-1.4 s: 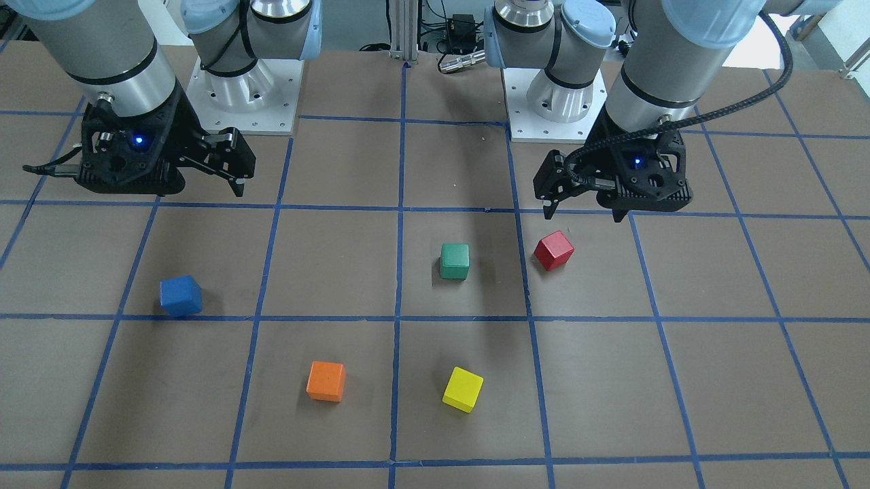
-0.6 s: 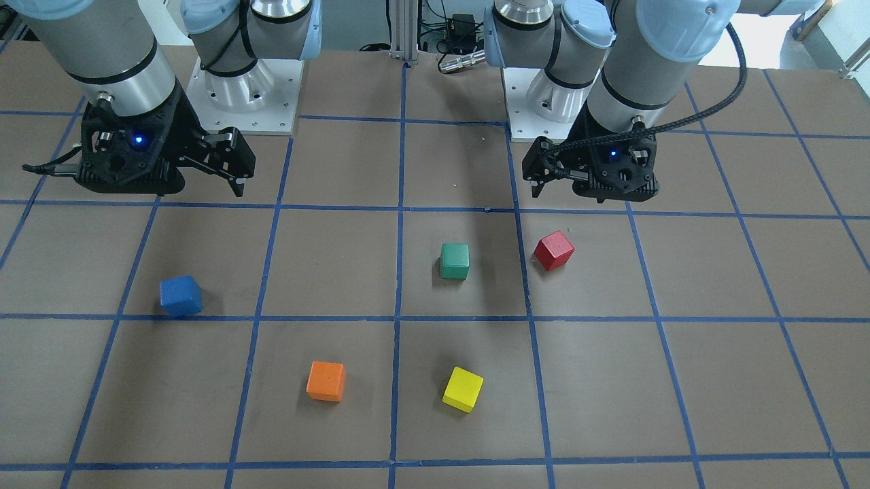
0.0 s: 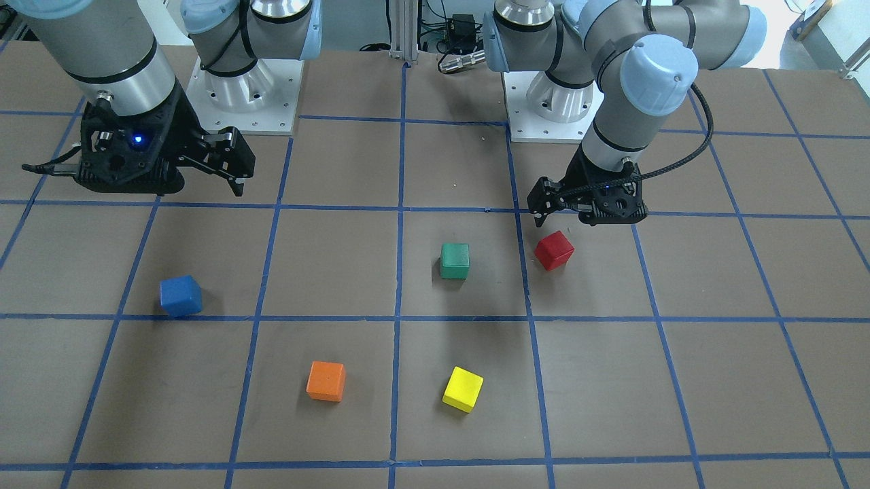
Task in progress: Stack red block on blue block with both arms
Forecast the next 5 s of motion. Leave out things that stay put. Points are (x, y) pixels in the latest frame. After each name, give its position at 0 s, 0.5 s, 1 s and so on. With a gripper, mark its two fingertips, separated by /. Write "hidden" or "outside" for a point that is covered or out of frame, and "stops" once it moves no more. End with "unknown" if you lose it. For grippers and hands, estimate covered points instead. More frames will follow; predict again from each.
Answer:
red block: (553, 250) (553, 250) (553, 250) (553, 250) (551, 252) (539, 254) (499, 265) (435, 295) (392, 316) (400, 318) (406, 319)
robot's left gripper: (588, 223)/(539, 224) (577, 223)/(535, 231) (567, 228)/(533, 236) (565, 232)/(531, 241) (566, 240)/(531, 249) (558, 246)/(534, 251) (513, 256)/(486, 254) (439, 285)/(410, 277) (412, 313)/(384, 307) (425, 316)/(390, 309) (456, 306)/(402, 296)

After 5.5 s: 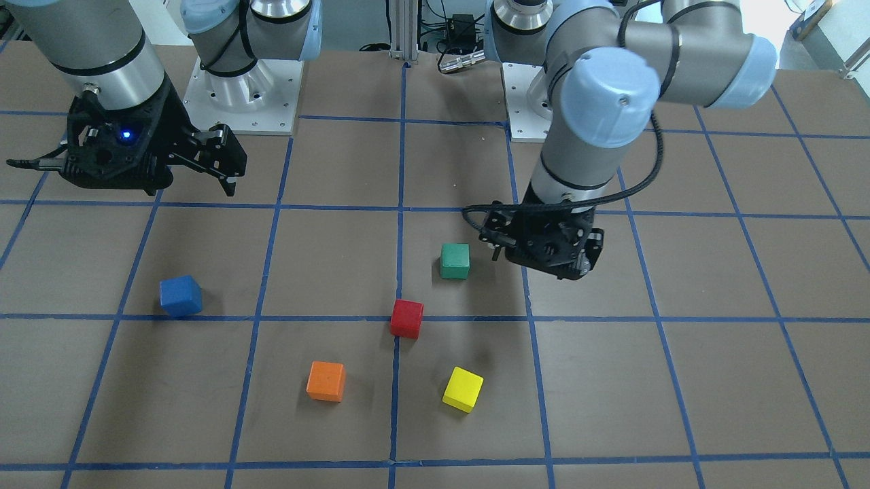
red block: (406, 319) (406, 319) (406, 319) (406, 319) (406, 319) (406, 320) (405, 321) (403, 321) (397, 320) (391, 318) (312, 301)
robot's left gripper: (553, 275)/(495, 259) (615, 244)/(552, 230) (616, 239)/(552, 233) (607, 235)/(543, 229) (606, 229)/(543, 224) stops
robot's right gripper: (230, 190)/(158, 190) (230, 192)/(158, 192) (248, 240)/(179, 240) (332, 301)/(270, 298) (398, 315)/(342, 312) (424, 321)/(371, 317) (425, 325)/(375, 320) (430, 323)/(383, 318) (420, 320)/(392, 317) (411, 317)/(381, 313) (339, 310)/(304, 305)

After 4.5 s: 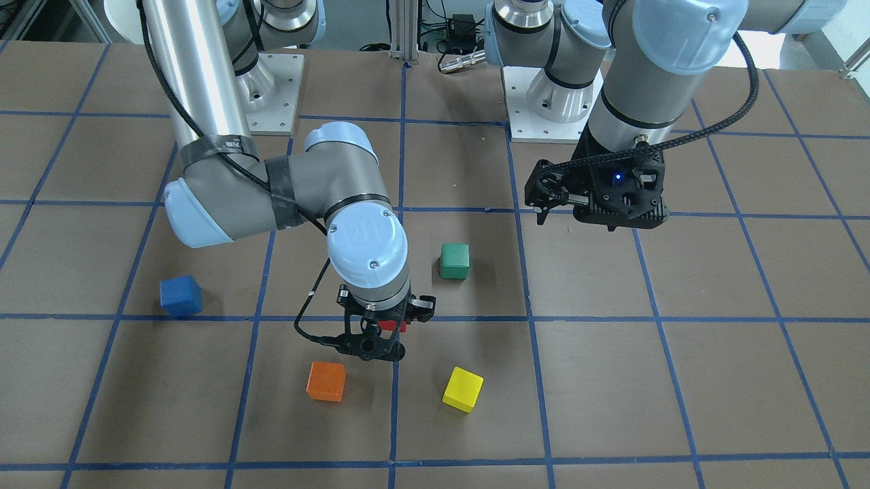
red block: (390, 318) (306, 300) (222, 283) (177, 278) (167, 284) (161, 287) (164, 283) stops
robot's right gripper: (409, 317)/(378, 313) (331, 309)/(297, 304) (233, 285)/(195, 283) (180, 273)/(142, 278) (172, 282)/(136, 290) (182, 285)/(149, 291) (182, 281)/(150, 287) (183, 281)/(151, 287) (184, 283)/(151, 288) (185, 283)/(150, 289) (183, 284)/(135, 292)

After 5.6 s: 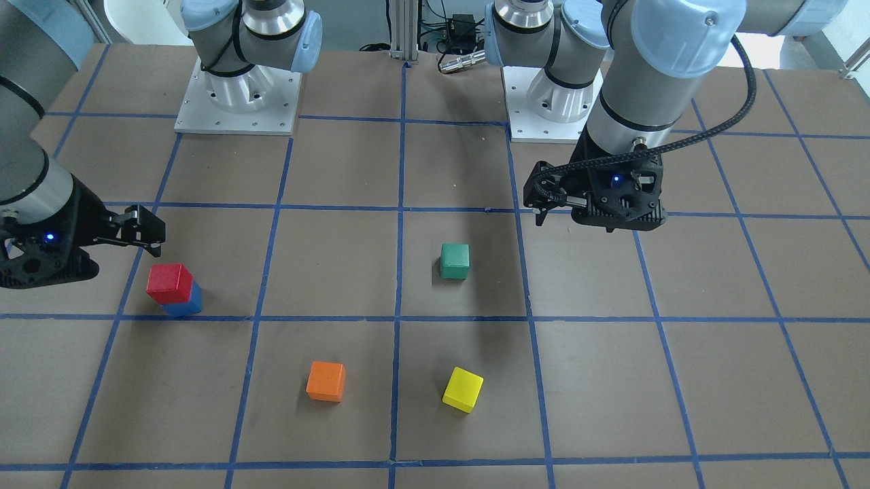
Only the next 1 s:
robot's right gripper: (159, 253)/(93, 263) (207, 213)/(136, 219) (223, 191)/(150, 195)

